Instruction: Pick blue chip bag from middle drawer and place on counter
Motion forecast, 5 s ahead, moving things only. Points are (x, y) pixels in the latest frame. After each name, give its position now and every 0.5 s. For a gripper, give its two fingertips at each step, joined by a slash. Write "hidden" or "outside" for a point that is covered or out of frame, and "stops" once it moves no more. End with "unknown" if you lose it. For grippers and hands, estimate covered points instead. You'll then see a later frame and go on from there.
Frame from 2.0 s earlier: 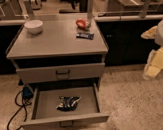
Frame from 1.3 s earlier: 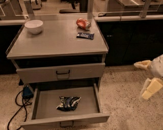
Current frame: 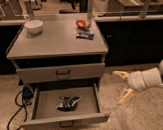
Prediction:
robot gripper: (114, 72)/(118, 105) (110, 64)/(108, 95) (105, 66)/(104, 95) (98, 72)/(97, 100) (91, 79)/(89, 107) (86, 84)/(83, 112) (83, 83)/(78, 110) (80, 82)/(74, 109) (79, 84)/(74, 109) (75, 83)/(67, 108) (74, 85)/(66, 109)

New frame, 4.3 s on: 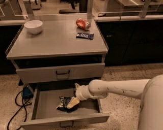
blue chip bag: (68, 104) (68, 104) (68, 104) (68, 104) (67, 104) (66, 105) (65, 105) (67, 101) (69, 96) (72, 89) (73, 87)
robot gripper: (75, 84)/(67, 108) (74, 84)/(67, 108) (73, 89)/(66, 112) (73, 93)/(65, 115) (71, 95)/(65, 113) (69, 98)/(65, 109) (68, 100)/(65, 105) (70, 95)/(68, 100) (72, 91)/(71, 95) (76, 83)/(74, 88) (76, 81)/(75, 86)

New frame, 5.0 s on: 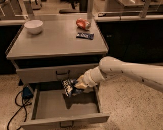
blue chip bag: (73, 87) (80, 70) (82, 62) (79, 57) (73, 43) (66, 36) (59, 30) (62, 33) (64, 35) (65, 36) (65, 36)
robot gripper: (76, 81)/(75, 86) (85, 63)/(83, 69) (88, 56)/(85, 61) (85, 50)/(82, 56) (79, 35)/(76, 42) (70, 29)/(68, 35) (62, 22)/(60, 28) (64, 26)/(62, 32) (67, 29)/(64, 34) (68, 30)/(65, 35) (68, 30)/(66, 35)

